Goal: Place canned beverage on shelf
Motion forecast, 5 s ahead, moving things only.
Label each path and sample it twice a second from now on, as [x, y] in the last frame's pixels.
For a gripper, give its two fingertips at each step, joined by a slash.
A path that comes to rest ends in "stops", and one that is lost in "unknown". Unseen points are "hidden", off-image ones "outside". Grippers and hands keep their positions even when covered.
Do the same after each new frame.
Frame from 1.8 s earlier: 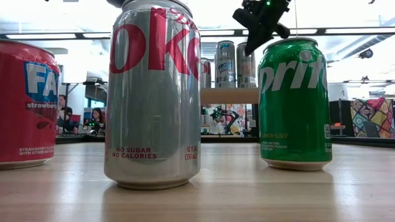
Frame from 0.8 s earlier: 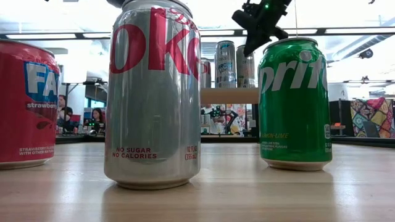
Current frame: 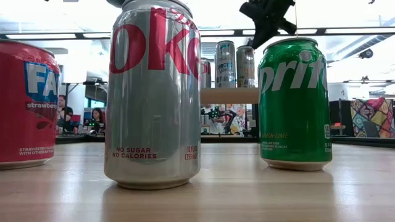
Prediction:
robot's right gripper: [253, 48]/[253, 48] [246, 46]/[246, 46] [244, 46]/[244, 46] [246, 46]/[246, 46] [241, 53]/[241, 53] [244, 47]/[244, 47] [245, 48]/[245, 48] [243, 33]/[243, 33] [243, 44]/[243, 44] [241, 48]/[241, 48] [239, 47]/[239, 47]

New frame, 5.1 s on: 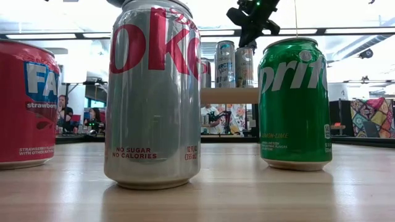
robot's left gripper: outside outside outside outside outside outside outside outside outside [142, 2]/[142, 2] outside
robot's right gripper: [240, 47]/[240, 47] [240, 46]/[240, 46] [250, 46]/[250, 46] [245, 49]/[245, 49] [245, 49]/[245, 49] [242, 50]/[242, 50] [239, 38]/[239, 38] [245, 23]/[245, 23] [255, 33]/[255, 33] [256, 37]/[256, 37] [256, 36]/[256, 37]

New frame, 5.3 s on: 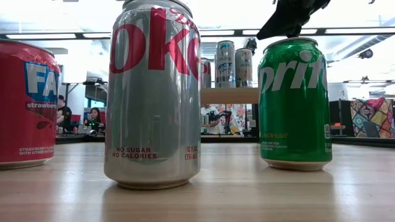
red strawberry Fanta can: [20, 104] [20, 104] [20, 104] [20, 104] [20, 104] [19, 104] [30, 81] [97, 24] [147, 9] hidden hidden
robot's left gripper: outside [76, 17]/outside [53, 40]/outside [57, 51]/outside [55, 71]/outside [60, 89]/[4, 86] [63, 62]/[12, 49] outside [167, 2]/[142, 2] outside/[148, 3] outside/[155, 1]
robot's right gripper: [256, 36]/[256, 36] [255, 34]/[255, 34] [255, 33]/[255, 33] [255, 33]/[255, 33] [255, 33]/[255, 33] [254, 31]/[254, 31] [253, 32]/[253, 32] [230, 9]/[230, 9] [205, 17]/[203, 21] [192, 4]/[184, 31] [178, 10]/[167, 40]

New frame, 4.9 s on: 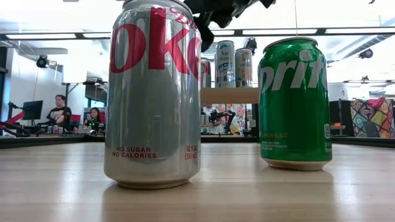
robot's left gripper: outside/[154, 1] outside/[158, 1] outside outside outside outside outside stops
robot's right gripper: [182, 9]/[171, 40] [174, 11]/[165, 35] [171, 7]/[164, 29] [171, 7]/[164, 28] [152, 18]/[160, 32] [156, 23]/[167, 35] [153, 44]/[165, 55] [153, 42]/[166, 52] [154, 41]/[166, 51] [154, 39]/[166, 49] [144, 42]/[157, 51]

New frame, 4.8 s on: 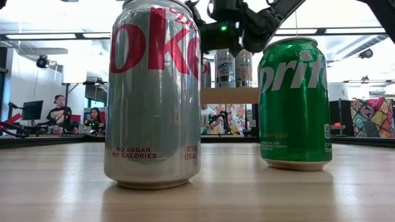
robot's right gripper: [150, 37]/[162, 48] [143, 49]/[157, 57] [148, 59]/[162, 65] [151, 63]/[167, 69] [152, 66]/[168, 72] [152, 67]/[170, 73] [155, 54]/[172, 61] [155, 52]/[173, 59] [156, 45]/[174, 53] [161, 25]/[177, 35] [180, 29]/[186, 33]

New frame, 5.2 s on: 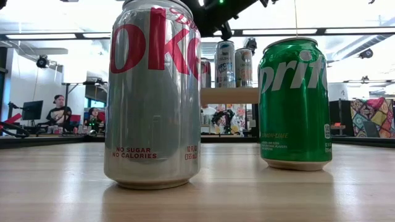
robot's left gripper: outside outside outside outside [138, 15]/[139, 15] [144, 43]/[144, 43] [143, 48]/[143, 48] [143, 53]/[143, 53] [142, 53]/[142, 53] [140, 49]/[140, 49] [136, 50]/[136, 50]
robot's right gripper: [183, 36]/[184, 36] [183, 33]/[183, 33] [174, 23]/[174, 23] [178, 22]/[178, 22] [168, 26]/[168, 26] [157, 33]/[157, 33] [155, 39]/[156, 39] [158, 40]/[158, 40] [157, 42]/[158, 42] stops

